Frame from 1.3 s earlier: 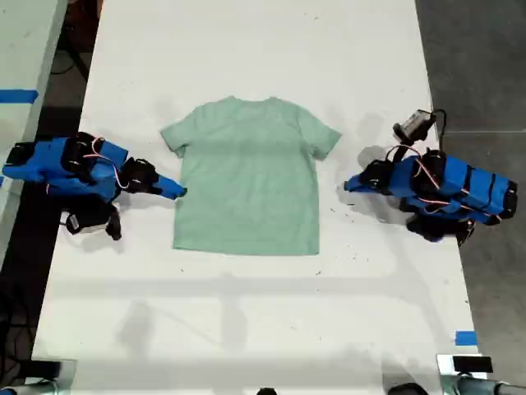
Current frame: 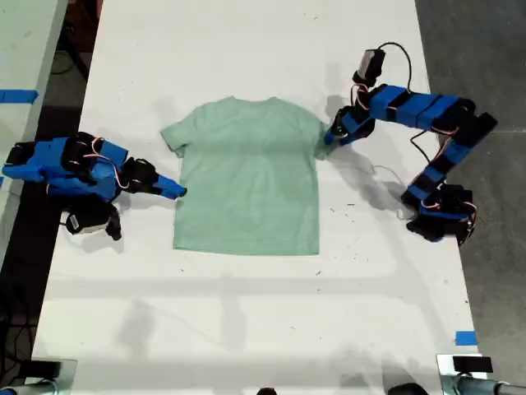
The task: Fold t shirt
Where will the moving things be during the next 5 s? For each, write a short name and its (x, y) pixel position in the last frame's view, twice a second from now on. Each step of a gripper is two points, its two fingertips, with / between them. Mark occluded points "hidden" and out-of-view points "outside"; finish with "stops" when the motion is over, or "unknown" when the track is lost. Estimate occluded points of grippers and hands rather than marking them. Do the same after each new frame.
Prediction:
robot's left gripper: (179, 198)/(183, 197) (179, 198)/(183, 197) (179, 198)/(183, 197) (179, 198)/(183, 197) (179, 198)/(183, 197) (179, 198)/(183, 197) (180, 197)/(183, 197) (188, 180)/(188, 179) (185, 180)/(185, 180) (182, 158)/(182, 158) (183, 159)/(183, 159)
robot's right gripper: (341, 138)/(351, 141) (309, 118)/(311, 118) (263, 153)/(275, 151) (330, 136)/(332, 136) (346, 176)/(347, 176) stops

